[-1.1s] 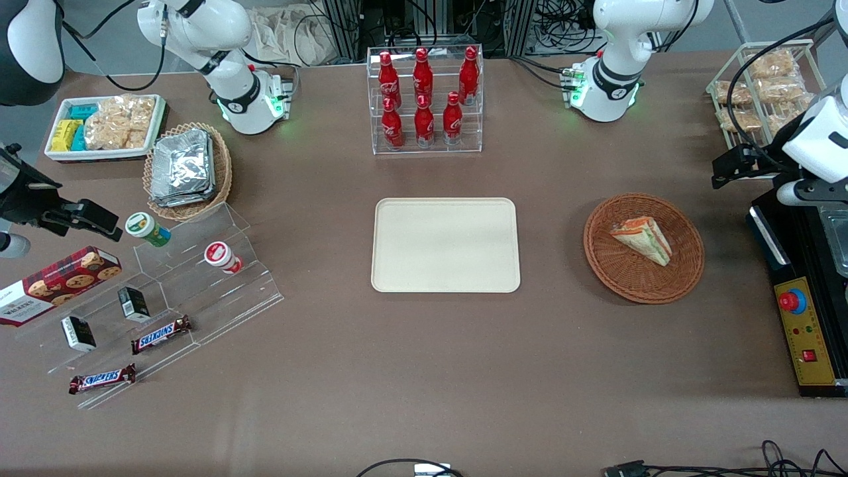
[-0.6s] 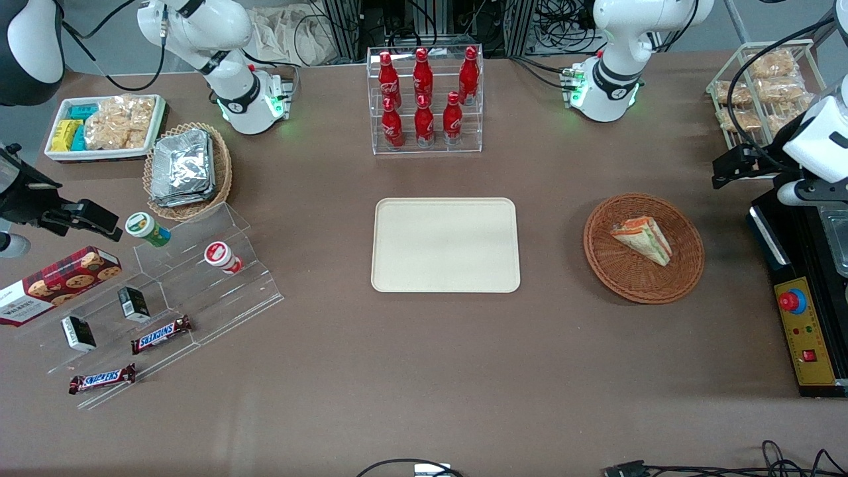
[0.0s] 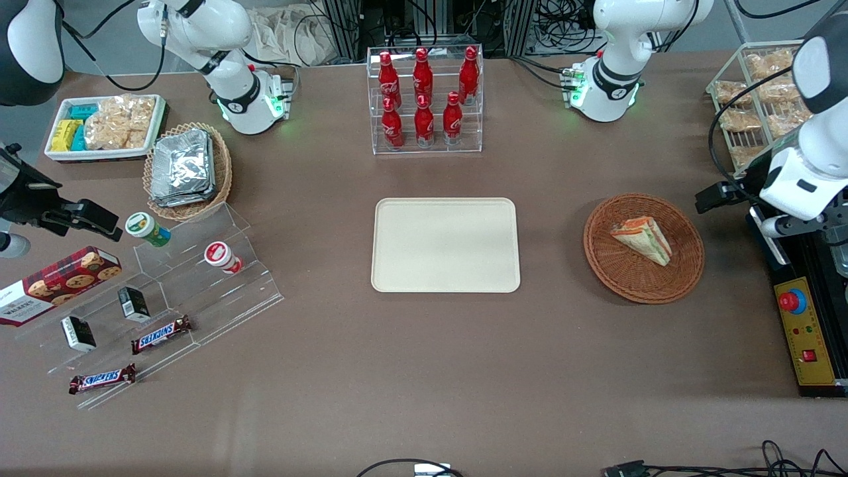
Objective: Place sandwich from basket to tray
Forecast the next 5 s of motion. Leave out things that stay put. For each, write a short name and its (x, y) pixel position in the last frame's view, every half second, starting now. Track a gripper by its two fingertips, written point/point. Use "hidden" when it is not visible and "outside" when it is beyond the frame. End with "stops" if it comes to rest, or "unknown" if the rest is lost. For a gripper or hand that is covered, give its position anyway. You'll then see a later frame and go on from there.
triangular sandwich: (644, 240) (644, 240) (644, 240) (644, 240) (644, 240) (644, 240) (650, 236) (649, 229) (622, 228) (582, 231) (542, 234)
gripper: (700, 208)/(748, 199) (677, 214)/(714, 198) (661, 226)/(690, 206) (647, 235)/(671, 213) (640, 242)/(662, 220) (633, 245)/(652, 224) (638, 239)/(645, 231) (654, 219)/(661, 215) (617, 214)/(625, 213) (563, 213)/(572, 215) (519, 212)/(527, 214)

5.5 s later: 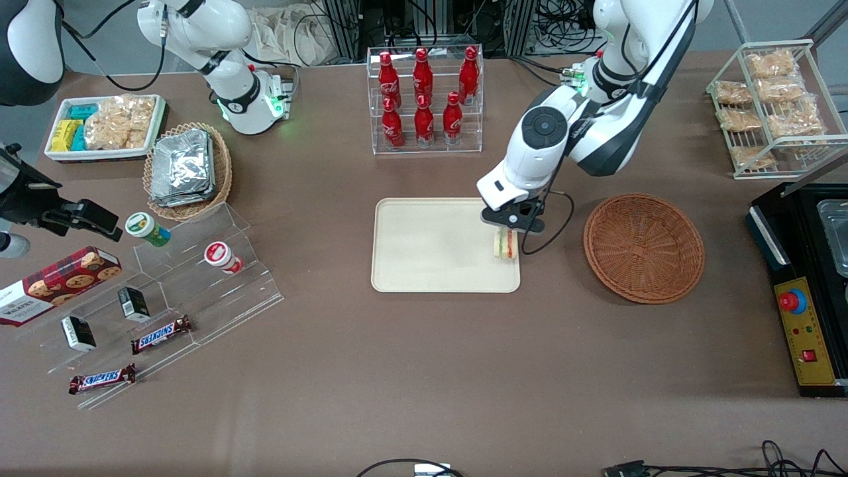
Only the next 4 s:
triangular sandwich: (505, 237) (487, 238) stops
gripper: (502, 217)/(510, 219) (481, 225)/(489, 226) (478, 228)/(487, 230) (473, 227)/(494, 231) (471, 237)/(506, 236) (496, 264)/(537, 255) (541, 285)/(583, 270) (567, 283)/(610, 267) (619, 264)/(667, 253)

